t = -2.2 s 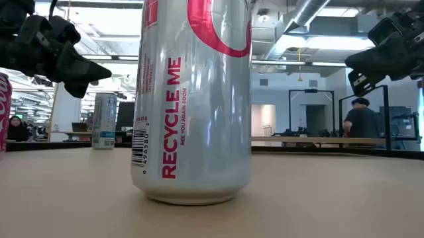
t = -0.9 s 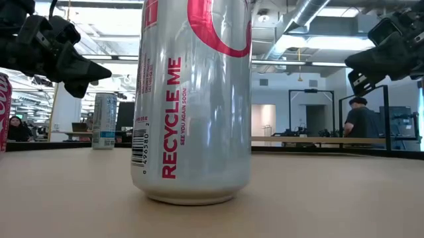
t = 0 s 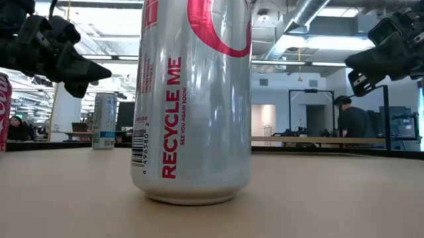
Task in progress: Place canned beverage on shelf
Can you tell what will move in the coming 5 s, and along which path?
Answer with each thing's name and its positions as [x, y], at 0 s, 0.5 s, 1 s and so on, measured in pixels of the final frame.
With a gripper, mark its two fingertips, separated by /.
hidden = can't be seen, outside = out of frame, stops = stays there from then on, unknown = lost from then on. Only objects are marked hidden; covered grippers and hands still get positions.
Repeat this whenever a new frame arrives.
robot's left gripper: [109, 74]/[109, 74] [111, 73]/[111, 73] [115, 42]/[115, 42] [130, 56]/[130, 56] [144, 66]/[145, 65] stops
robot's right gripper: [347, 68]/[344, 71] [347, 68]/[344, 71] [341, 29]/[338, 31] [315, 14]/[314, 15] [259, 16]/[256, 22] [222, 32]/[215, 48] [215, 48]/[205, 65] [206, 63]/[197, 79] [201, 88]/[194, 102] [203, 90]/[197, 101] [245, 44]/[236, 55]

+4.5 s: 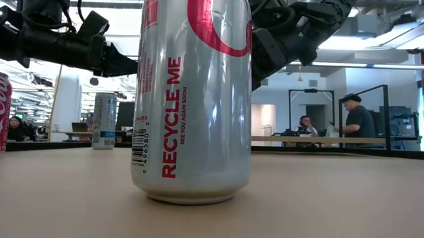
red Coca-Cola can: hidden hidden [248, 102] [244, 112] hidden hidden hidden hidden hidden hidden hidden
robot's right gripper: [203, 90]/[197, 101] [245, 44]/[236, 55] [236, 86]/[239, 90] [233, 96]/[235, 101] [233, 94]/[235, 99] [239, 63]/[241, 69] [247, 87]/[246, 88] [240, 112]/[240, 112] [237, 108]/[237, 108] [236, 107]/[236, 107] [238, 113]/[238, 113]

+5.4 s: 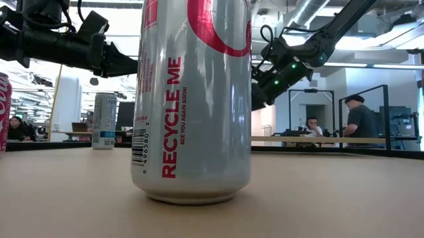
red Coca-Cola can: [2, 112] [2, 112] [2, 112] [2, 112] [2, 112] [4, 110] [11, 101] hidden hidden hidden hidden
robot's left gripper: [144, 69]/[145, 67] [116, 54]/[110, 48] [38, 55]/[24, 44] [36, 69]/[12, 57] [5, 81]/outside outside [67, 82]/[45, 69] [201, 84]/[183, 79] [212, 111]/[192, 106] [219, 109]/[193, 102] [194, 62]/[179, 47]
robot's right gripper: [239, 113]/[239, 113] [248, 71]/[248, 71] [242, 54]/[242, 54] [242, 53]/[242, 53] [242, 52]/[242, 53] [242, 53]/[242, 53] [253, 46]/[253, 46] [283, 35]/[283, 35] [296, 43]/[296, 43] stops

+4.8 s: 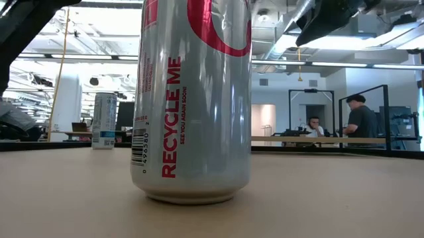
red Coca-Cola can: hidden hidden hidden hidden hidden hidden hidden hidden hidden [250, 93] [248, 108]
robot's left gripper: [211, 75]/[190, 61] [167, 49]/[158, 35] [167, 44]/[159, 32] [160, 72]/[151, 67] [164, 91]/[153, 90] [164, 91]/[154, 90] [164, 92]/[154, 91] [164, 92]/[153, 91] [163, 94]/[152, 94] [164, 93]/[153, 92] [163, 94]/[155, 94]
robot's right gripper: [297, 46]/[296, 46] [275, 37]/[275, 37] [223, 38]/[221, 42] [200, 52]/[200, 68] [198, 71]/[200, 86] [195, 84]/[198, 95] [194, 94]/[198, 103] [190, 103]/[195, 111] [222, 64]/[222, 77] [244, 73]/[245, 79] [240, 96]/[242, 101]

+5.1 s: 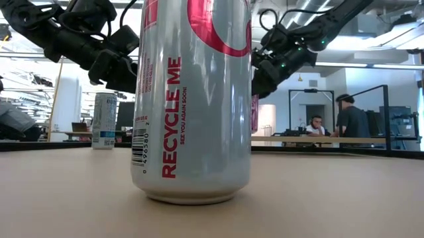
robot's left gripper: [163, 94]/[155, 94] [161, 96]/[156, 93] [161, 97]/[156, 93] [161, 98]/[157, 91] [170, 96]/[169, 95] [199, 79]/[199, 79] [219, 99]/[219, 99] [219, 108]/[219, 108] [220, 107]/[220, 107] [223, 105]/[223, 105] [220, 106]/[220, 106]
robot's right gripper: [238, 97]/[239, 102] [234, 101]/[236, 106] [235, 99]/[237, 103] [237, 61]/[238, 68] [248, 68]/[245, 76] [263, 74]/[259, 81] [259, 72]/[256, 78] [264, 78]/[263, 86] [266, 75]/[263, 82] [267, 77]/[262, 81] [264, 78]/[262, 83]

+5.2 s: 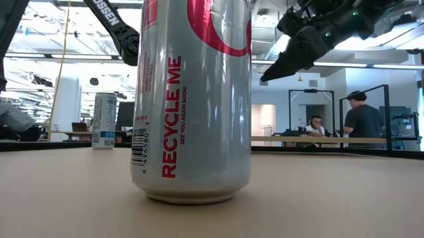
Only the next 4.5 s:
robot's left gripper: [221, 105]/[221, 105] [226, 100]/[226, 100] [225, 98]/[225, 98] [225, 97]/[225, 97] [220, 100]/[220, 100] [225, 105]/[225, 105] [227, 104]/[227, 104] [206, 88]/[206, 88] [202, 94]/[203, 94] [203, 94]/[210, 96]

